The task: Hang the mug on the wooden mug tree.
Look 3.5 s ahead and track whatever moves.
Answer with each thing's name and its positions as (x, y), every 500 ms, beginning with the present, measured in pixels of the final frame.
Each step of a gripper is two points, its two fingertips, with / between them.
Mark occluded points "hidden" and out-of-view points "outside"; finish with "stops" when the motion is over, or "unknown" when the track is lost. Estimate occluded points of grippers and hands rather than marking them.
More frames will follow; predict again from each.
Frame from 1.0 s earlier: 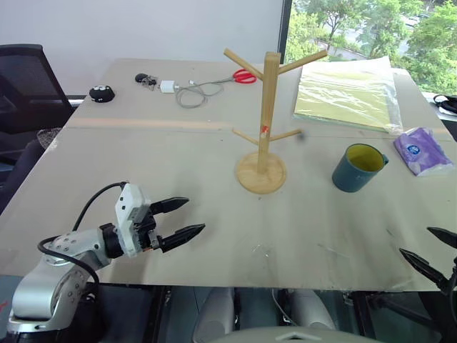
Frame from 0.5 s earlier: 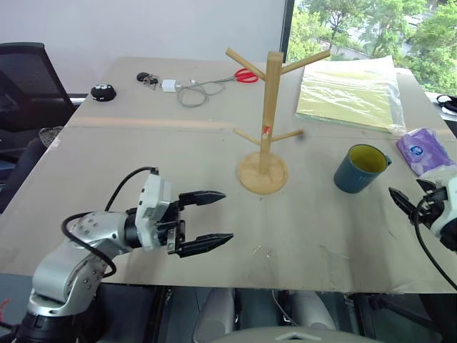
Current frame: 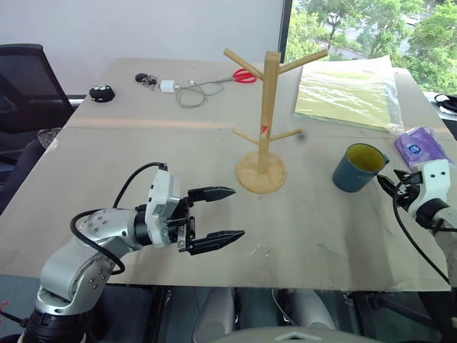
teal mug with yellow interior: (359, 168) (356, 166) (321, 166) (280, 165) (264, 165) (263, 160) (262, 155) (263, 154)
left gripper: (236, 191)/(245, 232) (230, 189)/(241, 229) (217, 182)/(229, 218) (200, 170)/(215, 203) (191, 169)/(206, 200) (183, 179)/(196, 211) (176, 188)/(185, 222) (173, 193)/(181, 228)
right gripper: (376, 174)/(393, 170) (371, 165)/(378, 161) (334, 157)/(339, 151) (293, 147)/(296, 141) (275, 143)/(277, 136) (271, 139)/(274, 133) (268, 135)/(271, 129) (267, 135)/(271, 129)

